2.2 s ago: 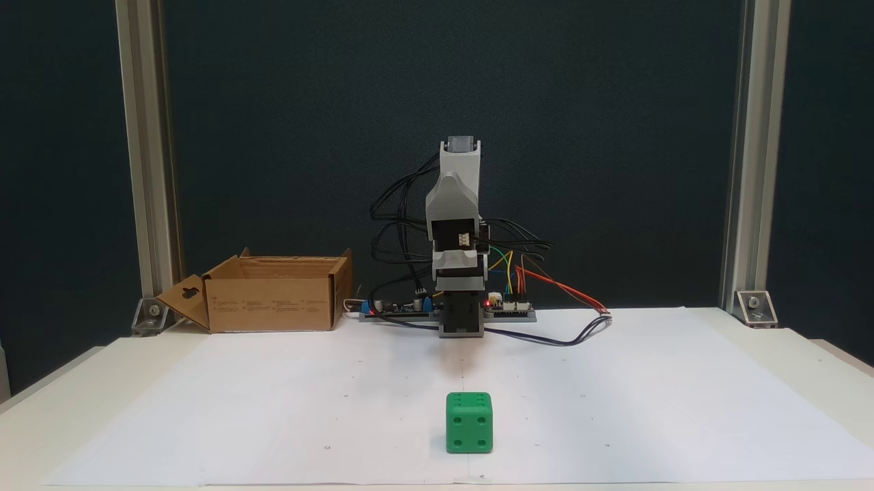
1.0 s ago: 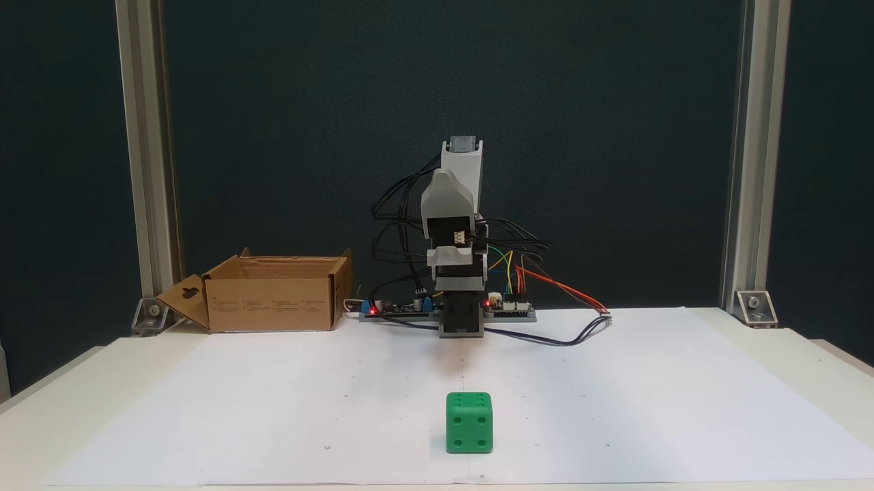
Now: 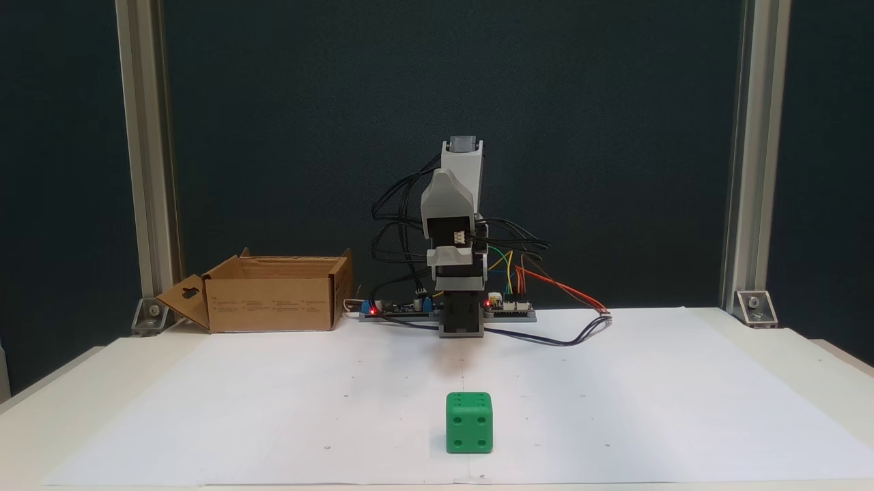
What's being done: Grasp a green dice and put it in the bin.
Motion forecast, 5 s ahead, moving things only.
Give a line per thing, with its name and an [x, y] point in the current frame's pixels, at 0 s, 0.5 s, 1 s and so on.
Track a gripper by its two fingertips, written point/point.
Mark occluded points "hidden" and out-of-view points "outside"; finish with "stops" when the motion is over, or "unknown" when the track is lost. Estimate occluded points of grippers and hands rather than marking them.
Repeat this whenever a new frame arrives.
gripper: [447, 178]/[452, 235] [446, 190]/[451, 249] [445, 216]/[452, 271] [453, 273]/[460, 297] [452, 294]/[459, 302] [462, 342]/[467, 331] [464, 340]/[470, 330] [464, 376]/[472, 358] [464, 381]/[472, 362] [463, 393]/[471, 371] [463, 421]/[471, 393]

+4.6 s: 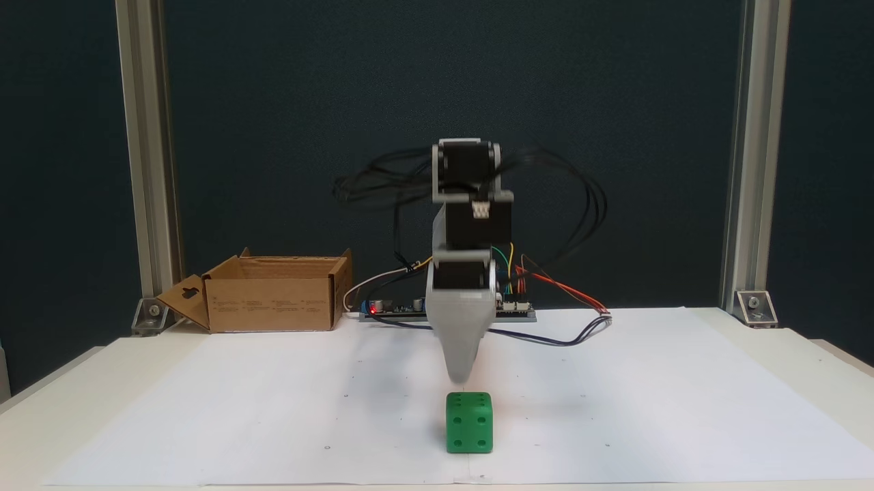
gripper: [464, 406]/[472, 380] [463, 426]/[471, 397] [465, 442]/[472, 408] [467, 454]/[474, 420] [470, 466]/[476, 430] [470, 475]/[476, 437] [464, 475]/[472, 437] [464, 479]/[472, 441] [464, 482]/[472, 444] stops

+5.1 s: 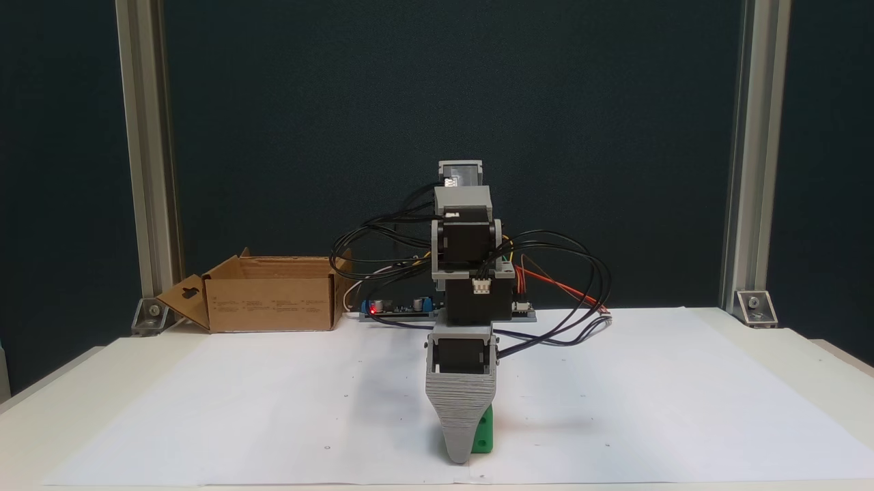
green dice: [470, 423] [468, 421] [464, 367] [434, 282] [325, 252] [299, 235] [284, 268] hidden hidden hidden hidden
gripper: [465, 478]/[471, 450] [466, 469]/[470, 450] [463, 421]/[468, 406] [430, 317]/[439, 315] [288, 261]/[309, 269] [270, 233]/[290, 241] [263, 273]/[282, 279] [243, 278]/[272, 288] [226, 197]/[254, 218] [257, 160]/[297, 205] [444, 197]/[454, 241]

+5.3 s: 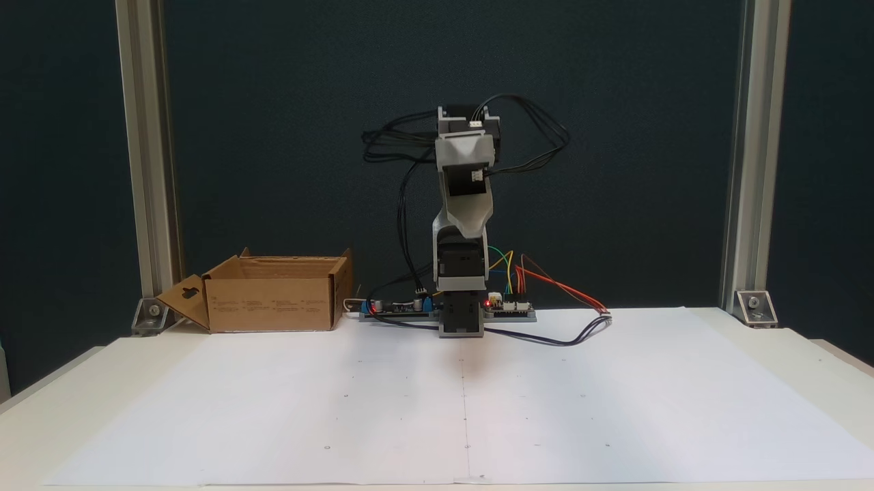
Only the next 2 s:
gripper: [475, 152]/[480, 210] [472, 213]/[477, 272] [462, 210]/[468, 270] [461, 192]/[467, 250] [462, 187]/[468, 245]

